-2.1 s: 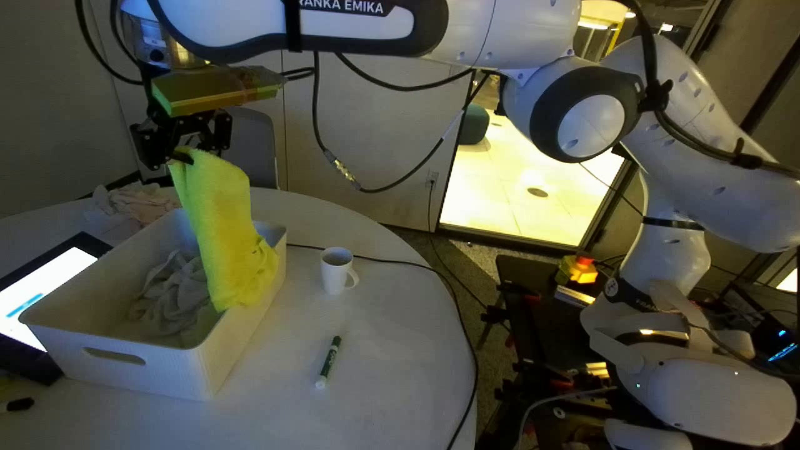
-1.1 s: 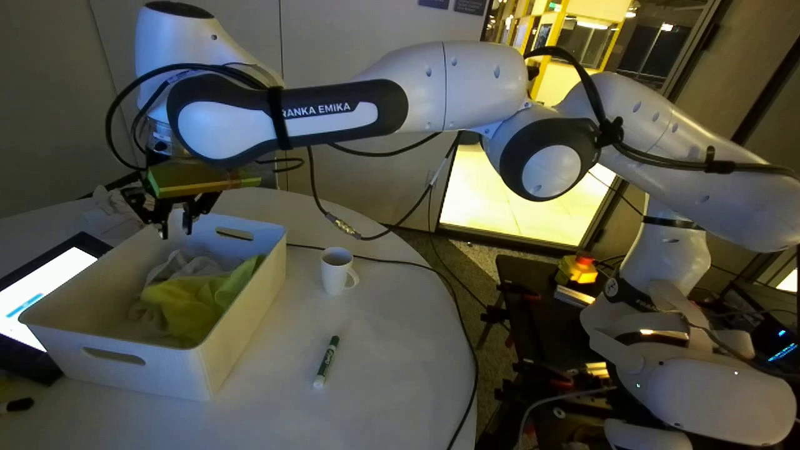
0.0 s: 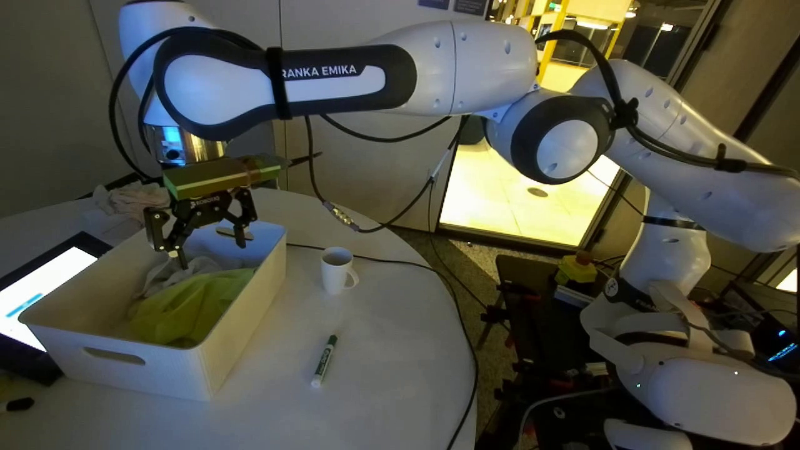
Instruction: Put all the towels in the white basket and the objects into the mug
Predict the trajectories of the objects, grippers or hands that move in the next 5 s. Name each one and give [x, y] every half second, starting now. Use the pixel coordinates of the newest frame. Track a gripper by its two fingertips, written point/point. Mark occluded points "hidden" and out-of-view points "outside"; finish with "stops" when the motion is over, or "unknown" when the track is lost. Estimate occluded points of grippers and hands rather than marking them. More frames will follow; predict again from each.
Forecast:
gripper: [241, 245]/[188, 264] [258, 257]/[206, 269] [288, 231]/[243, 236] [336, 218]/[296, 224] [383, 238]/[347, 250] [403, 290]/[367, 305] [387, 311]/[348, 323] [359, 317]/[318, 326] [351, 337]/[309, 343] [347, 346]/[307, 346] [350, 353]/[310, 352]

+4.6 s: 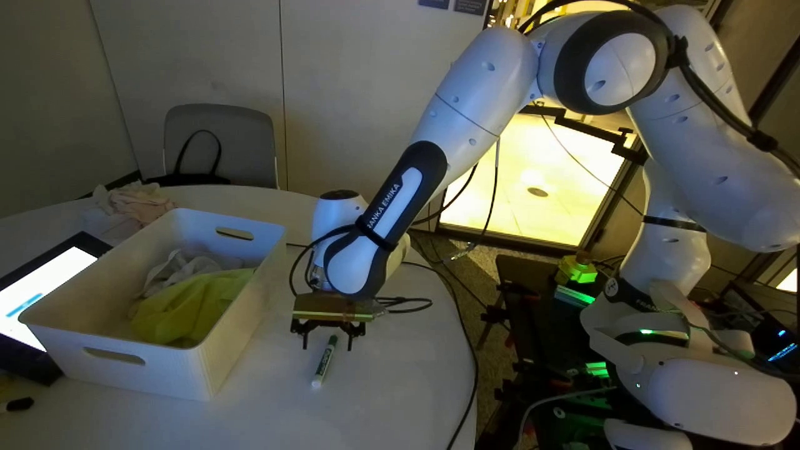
green marker: [325, 361] [325, 361] [325, 361] [325, 361] [325, 361] [325, 357] [328, 337] [330, 317] [332, 296] [334, 274] [334, 258]
gripper: [348, 347]/[308, 346] [350, 354]/[310, 352] [351, 354]/[311, 352] [353, 353]/[314, 351] [347, 351]/[314, 350] [334, 350]/[317, 349] [339, 341]/[330, 341] [337, 315]/[329, 317] [335, 284]/[327, 286] [338, 265]/[331, 266] [341, 244]/[333, 243]

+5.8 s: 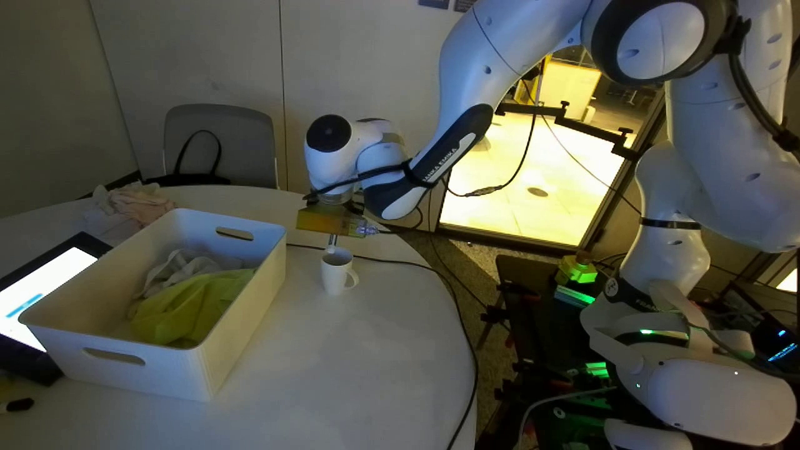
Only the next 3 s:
green marker: [334, 231] [337, 235] [338, 243] hidden hidden hidden [336, 260]
gripper: [340, 220]/[333, 219] [344, 216]/[336, 215] [344, 223]/[337, 222] [341, 222]/[330, 220] [341, 221]/[309, 218] [339, 211]/[300, 214] [362, 198]/[325, 206]

